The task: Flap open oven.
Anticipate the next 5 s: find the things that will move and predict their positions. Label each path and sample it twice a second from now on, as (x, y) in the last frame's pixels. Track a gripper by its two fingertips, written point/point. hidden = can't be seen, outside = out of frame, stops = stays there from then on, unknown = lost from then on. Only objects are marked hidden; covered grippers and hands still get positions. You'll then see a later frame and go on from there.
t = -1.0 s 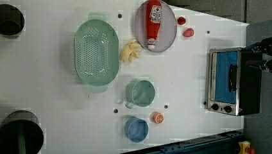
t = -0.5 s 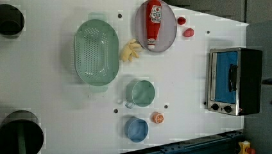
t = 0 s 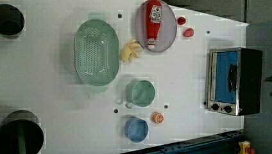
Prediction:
blue oven door with black handle: (226, 77) (226, 77) (226, 77) (226, 77) (226, 77) (226, 77) (225, 77) (225, 77) (222, 77) (212, 77) (206, 76)
robot gripper: (265, 80)/(269, 79) (253, 89)/(256, 91) (247, 86)/(250, 89) (246, 83)/(249, 85) (246, 82)/(249, 84) (238, 83)/(242, 84) (232, 80)/(235, 81) (230, 79)/(233, 81) (223, 78)/(226, 80) (205, 76)/(209, 77) (194, 75)/(199, 77)

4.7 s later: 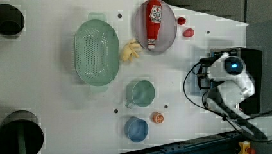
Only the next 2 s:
blue oven door with black handle: (208, 77) (204, 76) stops
robot gripper: (198, 75)/(202, 77) (192, 75)/(196, 77) (188, 74)/(192, 76) (187, 67)/(191, 71) (202, 58)/(205, 62)

